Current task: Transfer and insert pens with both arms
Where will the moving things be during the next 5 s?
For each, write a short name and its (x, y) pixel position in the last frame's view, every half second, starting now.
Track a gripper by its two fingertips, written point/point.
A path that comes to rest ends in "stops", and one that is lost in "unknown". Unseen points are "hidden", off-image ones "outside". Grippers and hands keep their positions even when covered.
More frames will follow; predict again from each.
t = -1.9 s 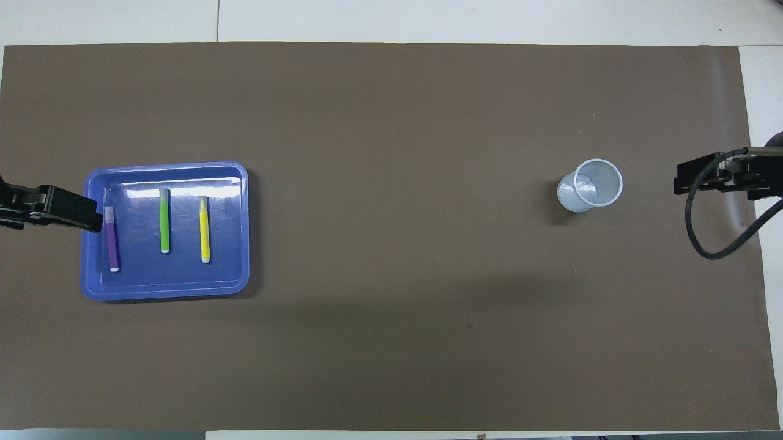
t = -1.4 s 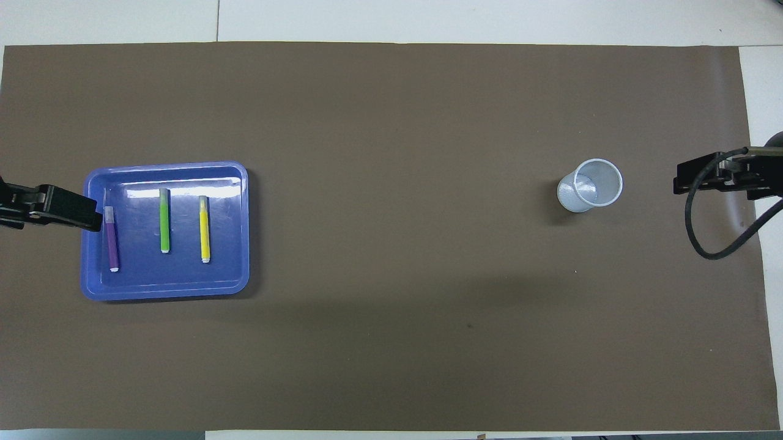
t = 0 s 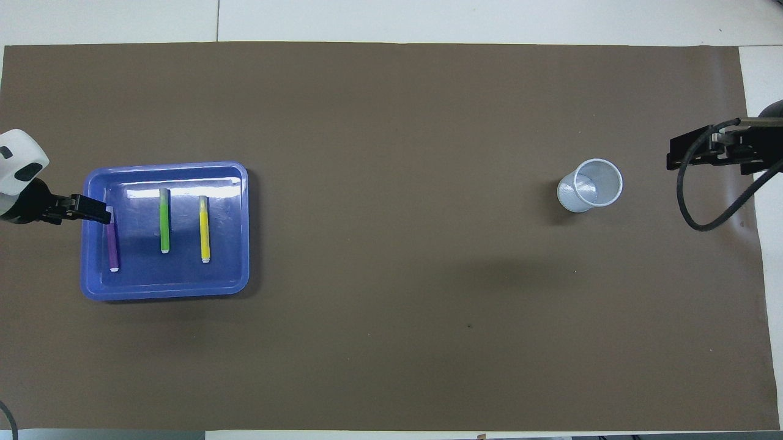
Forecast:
purple pen: (111, 238) (111, 238) (111, 238) (115, 238) (115, 238) (114, 237) (112, 237) (124, 225) (192, 204) (310, 207) (384, 217)
robot's left gripper: (113, 220)/(67, 221) (128, 228)/(85, 231) (138, 229)/(98, 234) (136, 229)/(107, 233) (129, 228)/(103, 230) (122, 229)/(114, 230) (119, 228)/(112, 229) (126, 209)/(118, 212) (196, 190)/(189, 199) (299, 198)/(295, 210) (390, 219)/(390, 230)
robot's right gripper: (736, 168)/(669, 164) (732, 170)/(664, 167) (730, 176)/(662, 173) (731, 177)/(663, 174) (730, 177)/(663, 174) (730, 177)/(663, 174) (730, 177)/(663, 174) (730, 176)/(663, 173) (698, 176)/(638, 169) (592, 172)/(543, 147) (492, 195)/(440, 163)

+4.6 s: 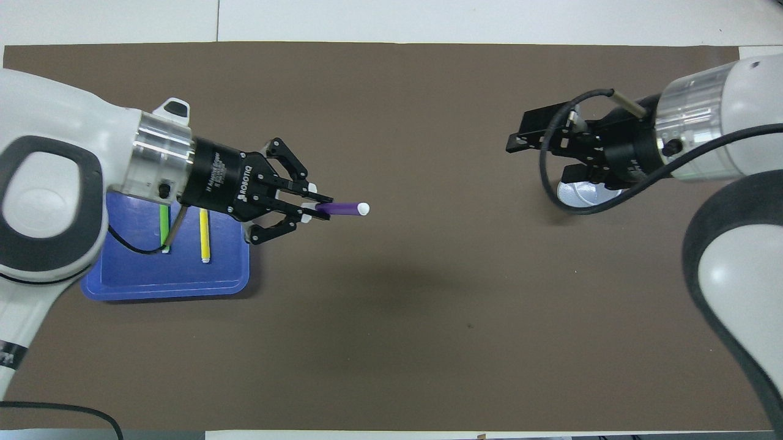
purple pen: (335, 209) (395, 219) (406, 209) (407, 207) (407, 205) (406, 203) (470, 180) (579, 168) (615, 179) (602, 193) (597, 198)
robot's left gripper: (325, 203)/(323, 214) (392, 219)/(393, 230) (398, 207)/(400, 218) (400, 206)/(402, 217) (399, 203)/(401, 214) (399, 193)/(403, 218) (387, 173)/(400, 235) (311, 169)/(312, 230) (252, 205)/(226, 256) (165, 208)/(120, 230) (166, 198)/(122, 198)
robot's right gripper: (568, 175)/(519, 147) (485, 197)/(433, 166) (466, 207)/(413, 179) (459, 208)/(410, 182) (424, 205)/(413, 200) (432, 199)/(421, 195) (509, 171)/(499, 168) (633, 164)/(623, 165) (628, 180)/(619, 182) (613, 193)/(605, 195) (609, 198)/(601, 200)

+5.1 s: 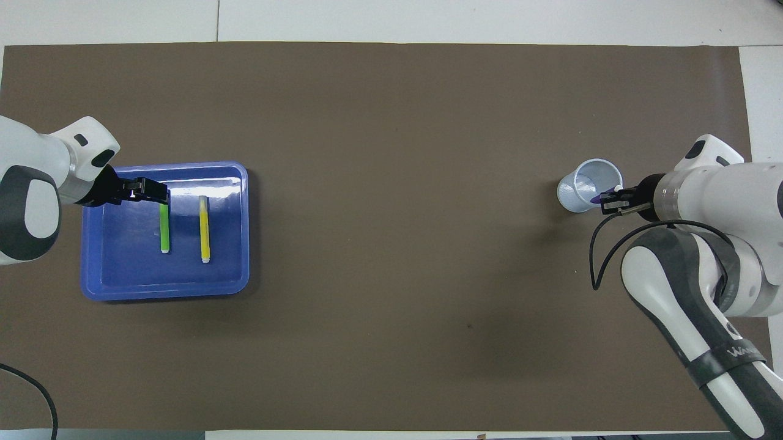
green pen: (164, 220) (164, 220) (164, 220) (164, 220) (165, 222) (143, 219) (161, 205) (233, 188) (314, 185) (399, 198) (430, 207)
robot's left gripper: (168, 199)/(126, 195) (177, 211)/(141, 205) (180, 220)/(147, 215) (173, 221)/(160, 219) (169, 221)/(162, 220) (144, 216)/(136, 215) (165, 201)/(157, 206) (238, 185)/(233, 195) (338, 181)/(337, 192) (407, 196)/(408, 207) (433, 208)/(435, 219)
robot's right gripper: (613, 197)/(597, 201) (640, 179)/(594, 190) (692, 164)/(635, 169) (725, 172)/(658, 173) (737, 187)/(668, 188) (741, 187)/(671, 187) (743, 188)/(673, 187) (719, 189)/(654, 188) (632, 186)/(574, 173) (557, 198)/(502, 181) (512, 218)/(456, 201)

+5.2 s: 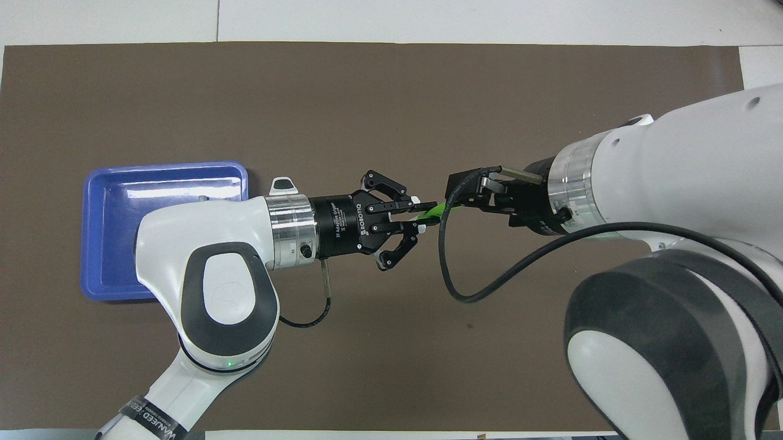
green pen: (438, 210) (443, 214) (443, 214) (442, 214) (445, 212) (450, 212) (492, 202) (581, 179) (624, 166) (611, 170) (606, 176)
robot's left gripper: (440, 208)/(442, 219) (447, 208)/(451, 219) (447, 207)/(450, 218) (447, 206)/(450, 217) (448, 207)/(452, 218) (445, 196)/(458, 233) (395, 159)/(419, 215) (283, 165)/(277, 223) (213, 191)/(180, 234) (165, 193)/(117, 211) (200, 205)/(154, 209)
robot's right gripper: (513, 219)/(457, 200) (505, 227)/(449, 210) (499, 224)/(444, 207) (488, 215)/(449, 202) (469, 208)/(459, 204) (473, 207)/(463, 203) (507, 201)/(496, 200) (608, 171)/(598, 174) (642, 158)/(632, 162) (619, 163)/(611, 166) (614, 175)/(606, 178)

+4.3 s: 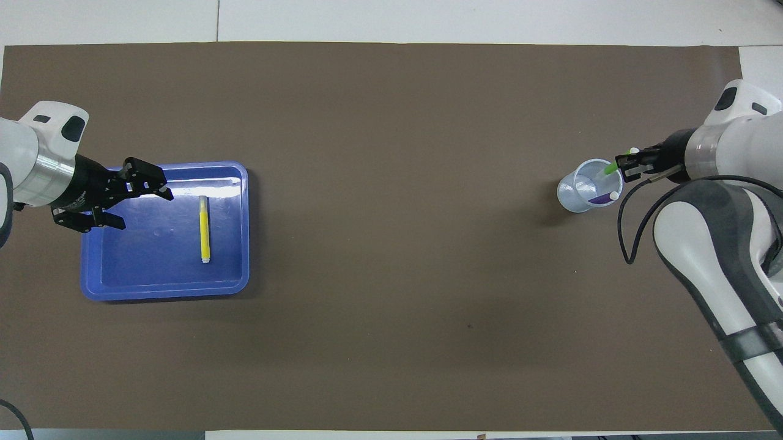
green pen: (613, 167) (608, 173) (603, 179) stops
yellow pen: (204, 229) (204, 229) (204, 229) (205, 229) (205, 229) (201, 228) (185, 215) (213, 197) (277, 176) (418, 203) (463, 220)
robot's left gripper: (169, 196)/(125, 223) (182, 198)/(135, 204) (211, 218)/(168, 219) (219, 226)/(183, 226) (211, 226)/(201, 226) (203, 223)/(195, 223) (189, 205)/(180, 207) (237, 177)/(232, 187) (337, 178)/(336, 189) (422, 200)/(423, 210) (459, 216)/(461, 227)
robot's right gripper: (625, 160)/(617, 163) (614, 174)/(606, 177) (613, 175)/(604, 179) (639, 157)/(600, 171) (682, 148)/(630, 155) (737, 158)/(673, 159) (726, 174)/(660, 173) (722, 174)/(655, 174) (722, 174)/(655, 174) (703, 174)/(639, 173) (646, 173)/(589, 164)

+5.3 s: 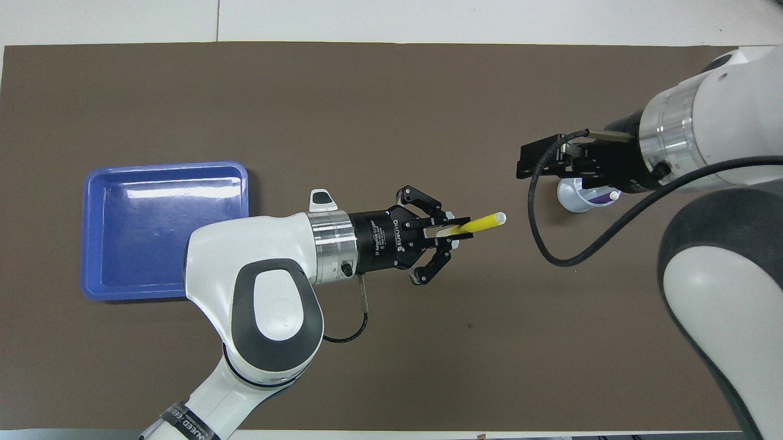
yellow pen: (472, 226) (474, 228) (475, 229) (474, 226) (473, 225) (476, 221) (543, 198) (604, 177) (602, 174) (592, 178) (586, 181)
robot's left gripper: (468, 223)/(470, 234) (471, 225)/(473, 236) (472, 224)/(474, 235) (472, 222)/(474, 234) (470, 220)/(472, 231) (455, 198)/(470, 246) (388, 153)/(412, 205) (336, 122)/(349, 179) (242, 115)/(221, 166) (157, 157)/(100, 178) (99, 218)/(25, 212)
robot's right gripper: (583, 182)/(525, 172) (534, 204)/(477, 196) (525, 227)/(469, 220) (504, 219)/(475, 215) (491, 218)/(481, 216) (496, 210)/(485, 208) (589, 182)/(579, 183) (627, 165)/(618, 168) (614, 169)/(606, 172) (598, 170)/(589, 173) (596, 171)/(583, 177)

